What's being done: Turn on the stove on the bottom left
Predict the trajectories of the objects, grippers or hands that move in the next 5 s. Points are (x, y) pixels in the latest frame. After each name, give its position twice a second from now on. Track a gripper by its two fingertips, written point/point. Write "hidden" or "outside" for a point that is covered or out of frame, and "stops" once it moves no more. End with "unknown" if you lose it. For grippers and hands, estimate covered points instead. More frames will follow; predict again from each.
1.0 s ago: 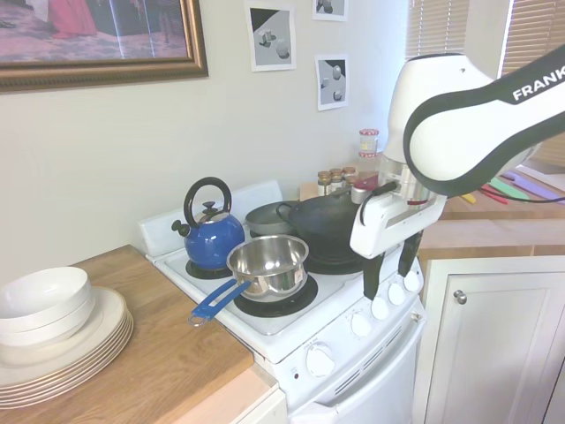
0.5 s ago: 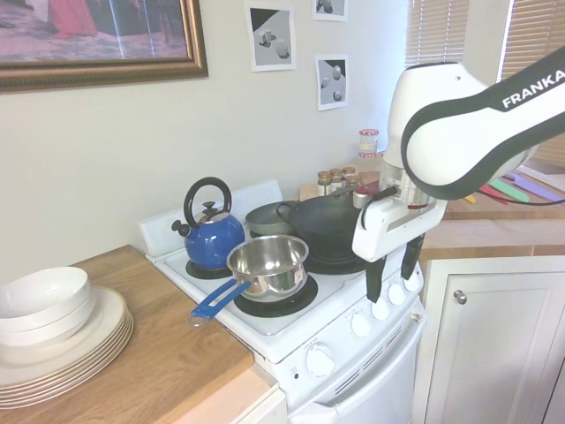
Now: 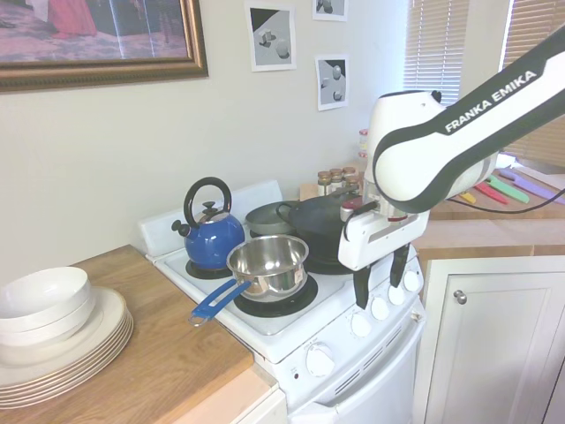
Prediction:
gripper: (395, 285)/(368, 302) (384, 289)/(357, 304) (382, 293)/(359, 307) (380, 299)/(366, 307) (376, 304)/(374, 306) (377, 312)/(377, 312) (377, 320)/(377, 320) (378, 320)/(378, 320) (371, 317)/(371, 317) (368, 318)/(368, 318) (362, 317)/(362, 317)

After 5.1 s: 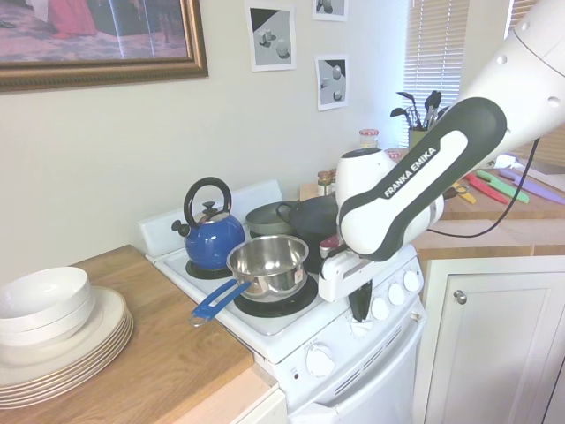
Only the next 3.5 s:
gripper: (361, 318)/(361, 318) (358, 324)/(358, 324) (360, 330)/(360, 330) (362, 332)/(362, 332) (358, 342)/(358, 342) (369, 335)/(369, 335) (369, 339)/(369, 339) (374, 327)/(365, 333)

